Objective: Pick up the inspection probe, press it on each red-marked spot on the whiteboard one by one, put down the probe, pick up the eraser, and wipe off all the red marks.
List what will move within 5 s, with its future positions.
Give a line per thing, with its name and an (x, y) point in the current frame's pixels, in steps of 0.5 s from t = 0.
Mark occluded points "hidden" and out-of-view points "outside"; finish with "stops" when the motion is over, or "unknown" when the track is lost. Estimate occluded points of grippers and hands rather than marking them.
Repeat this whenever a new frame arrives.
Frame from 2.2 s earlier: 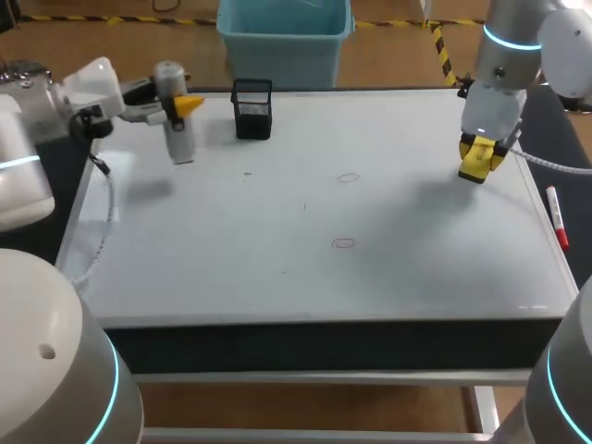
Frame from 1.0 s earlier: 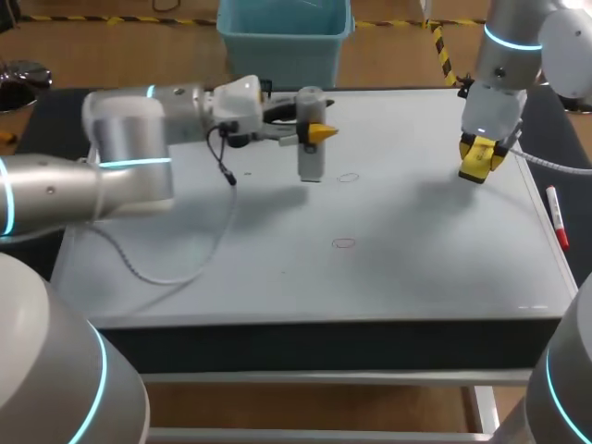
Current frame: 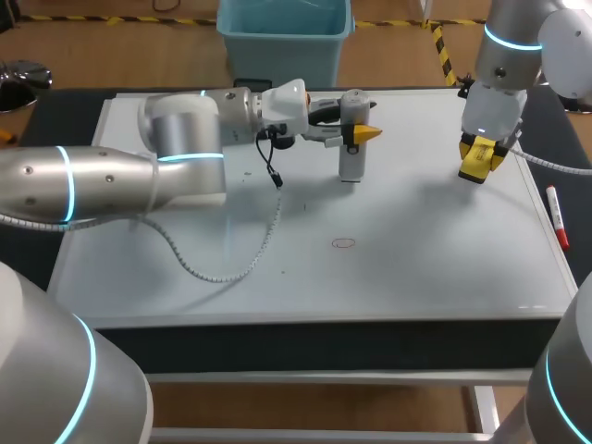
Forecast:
grey cylindrical inspection probe: (353, 136) (353, 139) (353, 141) (352, 142) (352, 141) (338, 129) (283, 120) (224, 129) (170, 143) (164, 145) (162, 145)
yellow whiteboard eraser: (478, 158) (478, 158) (478, 158) (478, 158) (478, 158) (478, 158) (478, 158) (478, 158) (478, 158) (456, 161) (427, 166)
robot's left gripper: (371, 115) (372, 118) (371, 121) (370, 123) (369, 123) (359, 108) (299, 96) (230, 107) (182, 119) (174, 121) (174, 120)
robot's right gripper: (481, 161) (481, 161) (481, 160) (481, 160) (481, 160) (481, 160) (481, 160) (480, 160) (480, 160) (480, 160) (427, 166)

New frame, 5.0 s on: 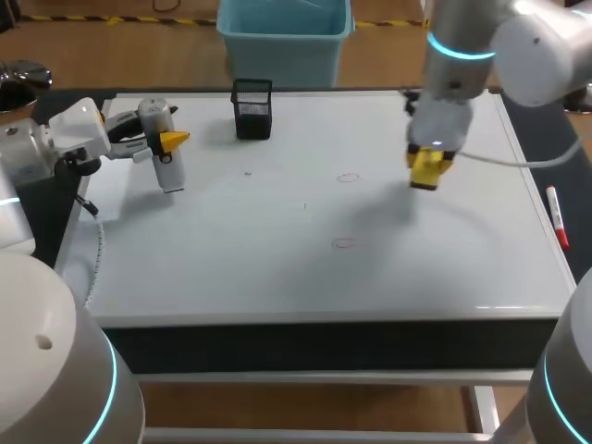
yellow whiteboard eraser: (427, 166) (368, 174) (343, 174) (341, 172) (344, 174) (352, 175) (373, 169) (389, 161) (354, 164) (340, 171) (348, 173)
robot's right gripper: (427, 166) (366, 176) (342, 177) (342, 175) (344, 176) (353, 178) (378, 174) (391, 164) (352, 164) (336, 173) (339, 177)

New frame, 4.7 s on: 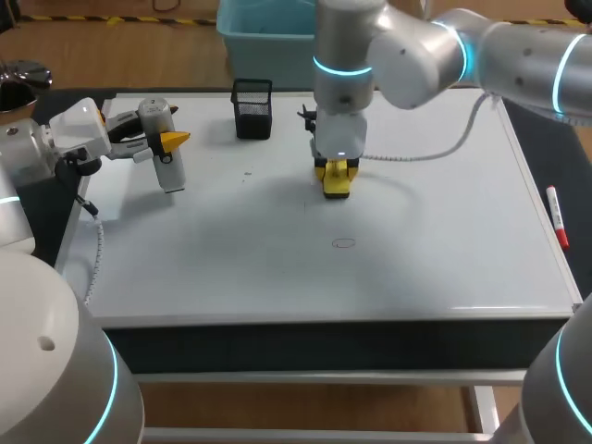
grey cylindrical inspection probe: (162, 145) (162, 145) (162, 145) (162, 145) (162, 145) (162, 145) (162, 145) (181, 151) (237, 169) (297, 182) (334, 197)
yellow whiteboard eraser: (337, 174) (356, 172) (375, 169) (412, 163) (449, 157) (476, 155) stops
robot's left gripper: (174, 120) (174, 120) (174, 120) (174, 120) (174, 120) (174, 120) (174, 120) (192, 127) (251, 150) (316, 165) (355, 181)
robot's right gripper: (337, 176) (348, 175) (375, 172) (407, 160) (448, 156) (477, 158) stops

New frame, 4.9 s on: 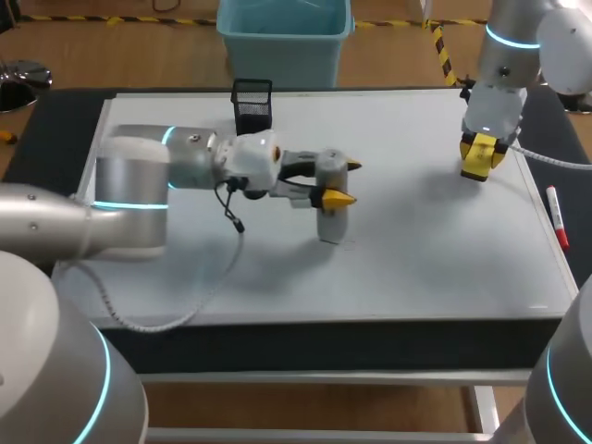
grey cylindrical inspection probe: (332, 196) (341, 201) (345, 203) (346, 202) (329, 192) (282, 168) (218, 153) (174, 150) (165, 150) stops
yellow whiteboard eraser: (479, 156) (479, 156) (479, 156) (479, 156) (479, 156) (479, 156) (479, 156) (479, 156) (478, 156) (450, 167) (402, 200)
robot's left gripper: (350, 178) (363, 184) (364, 185) (366, 184) (364, 180) (299, 148) (231, 131) (184, 128) (176, 129) stops
robot's right gripper: (481, 159) (481, 159) (481, 159) (481, 159) (481, 159) (481, 159) (481, 159) (481, 159) (481, 159) (451, 163) (399, 205)

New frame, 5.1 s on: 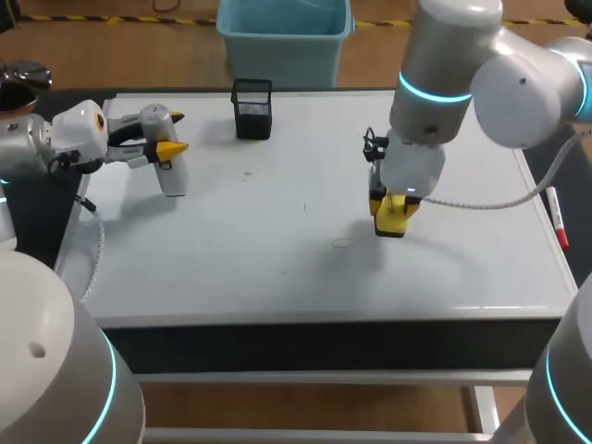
yellow whiteboard eraser: (392, 209) (393, 210) (359, 221) (327, 229) (321, 235) (341, 237) (378, 240) (408, 235) (432, 223) (436, 221) (432, 176)
robot's right gripper: (392, 212) (392, 214) (360, 227) (327, 233) (322, 239) (343, 242) (380, 246) (412, 238) (433, 226) (437, 223) (439, 173)

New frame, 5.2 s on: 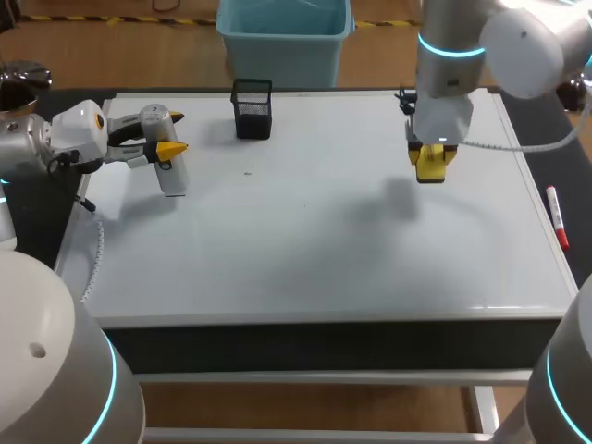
yellow whiteboard eraser: (431, 158) (409, 131) (392, 121) (383, 121) (378, 124) (377, 127) (375, 131) stops
robot's right gripper: (431, 159) (408, 131) (390, 120) (385, 125) (380, 127) (378, 130) (377, 133) (379, 130) (408, 103) (438, 72) (461, 63)

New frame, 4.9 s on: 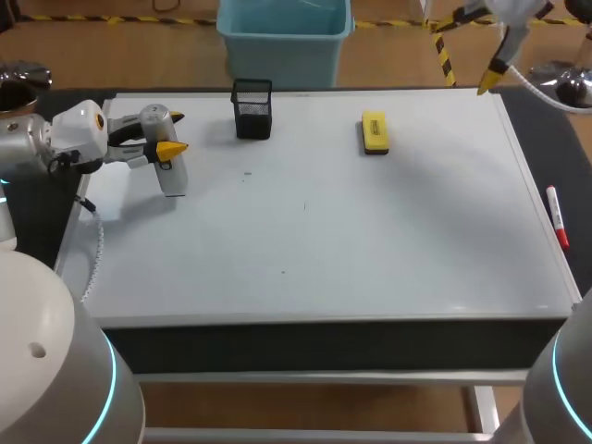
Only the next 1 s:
grey cylindrical inspection probe: (164, 150) (169, 141) (174, 132)
robot's left gripper: (176, 128) (176, 128) (184, 115)

